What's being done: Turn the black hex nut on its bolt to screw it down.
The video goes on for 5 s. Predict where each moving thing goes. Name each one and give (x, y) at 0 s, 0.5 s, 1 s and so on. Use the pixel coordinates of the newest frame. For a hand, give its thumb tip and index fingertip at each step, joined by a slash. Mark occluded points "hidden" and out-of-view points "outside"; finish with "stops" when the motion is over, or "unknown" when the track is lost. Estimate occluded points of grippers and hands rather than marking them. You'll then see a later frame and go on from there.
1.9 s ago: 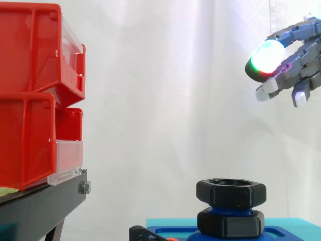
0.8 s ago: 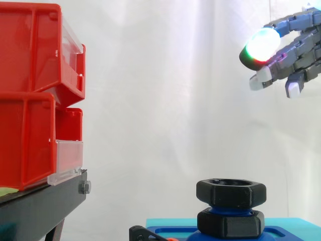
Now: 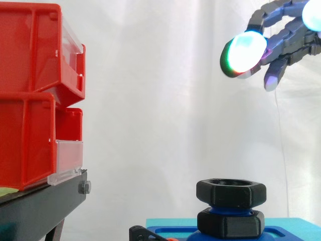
robot hand with glowing fingertips: (305, 16)/(234, 72) (275, 39)/(202, 83) (244, 64)/(172, 96) (231, 84)/(159, 111) (228, 105)/(159, 128) (220, 145)/(162, 163) (215, 156)/(174, 183) (218, 149)/(179, 185) (216, 147)/(177, 187) (209, 172)/(174, 206) (209, 169)/(183, 202)

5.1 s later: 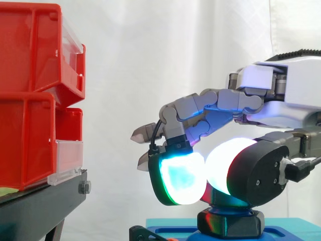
robot hand with glowing fingertips: (209, 169)/(185, 202) (211, 152)/(185, 197) (213, 143)/(185, 190) (214, 131)/(186, 178) (208, 112)/(168, 168) (209, 123)/(162, 185) (212, 135)/(165, 196) (211, 141)/(171, 199) (211, 144)/(180, 196) (213, 143)/(186, 189) (210, 115)/(185, 161)

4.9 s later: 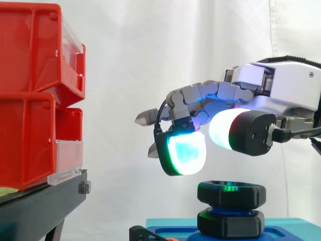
robot hand with glowing fingertips: (212, 129)/(188, 172) (203, 62)/(175, 118) (218, 120)/(160, 170) (225, 140)/(151, 180) (231, 154)/(157, 189) (235, 157)/(182, 197) (236, 151)/(185, 195) (238, 144)/(187, 192) (239, 137)/(189, 185) (236, 113)/(182, 168) (244, 114)/(179, 177)

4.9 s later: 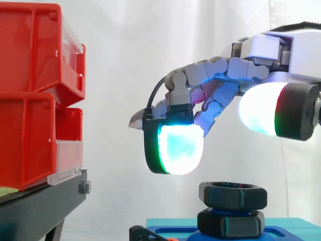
robot hand with glowing fingertips: (242, 108)/(179, 171) (254, 141)/(181, 202) (254, 148)/(193, 208) (245, 146)/(192, 199) (236, 142)/(188, 188) (239, 136)/(188, 183) (248, 139)/(178, 194) (245, 155)/(172, 208) (235, 181)/(167, 223) (235, 177)/(177, 219) (235, 176)/(186, 218)

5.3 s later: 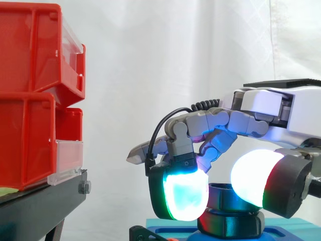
robot hand with glowing fingertips: (234, 176)/(186, 217) (236, 166)/(186, 204) (244, 154)/(189, 194) (245, 126)/(181, 176) (239, 121)/(162, 178) (241, 164)/(163, 218) (241, 175)/(177, 226) (233, 172)/(181, 219) (232, 165)/(182, 207) (237, 139)/(183, 185) (250, 144)/(188, 198)

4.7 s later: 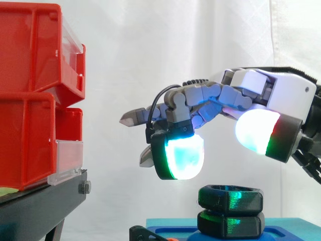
robot hand with glowing fingertips: (239, 128)/(184, 176) (258, 154)/(190, 212) (274, 174)/(194, 240) (270, 162)/(189, 229) (261, 150)/(182, 211) (253, 152)/(177, 209) (248, 156)/(177, 209) (244, 160)/(179, 210) (244, 155)/(179, 202) (250, 143)/(181, 190) (251, 143)/(175, 198)

